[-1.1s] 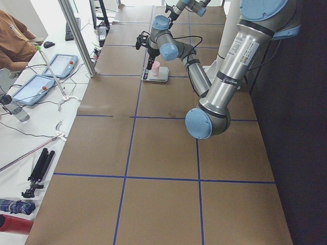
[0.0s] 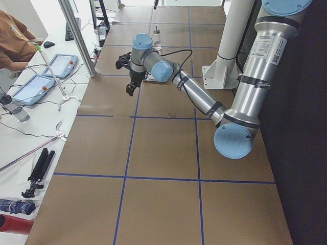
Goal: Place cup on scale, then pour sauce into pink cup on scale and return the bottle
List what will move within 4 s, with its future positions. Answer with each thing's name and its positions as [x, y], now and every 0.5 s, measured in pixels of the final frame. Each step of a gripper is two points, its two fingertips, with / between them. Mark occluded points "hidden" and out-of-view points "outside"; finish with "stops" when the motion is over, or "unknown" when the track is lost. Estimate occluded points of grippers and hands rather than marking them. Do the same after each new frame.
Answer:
robot's left gripper: [129, 99]/[136, 91] [129, 128]/[138, 115] [126, 159]/[136, 144] [126, 167]/[136, 151] [128, 170]/[137, 154] [128, 171]/[137, 155] [128, 170]/[137, 154] [127, 169]/[136, 153] [126, 167]/[136, 152]
robot's right gripper: [157, 8]/[156, 4] [161, 7]/[159, 2] stops

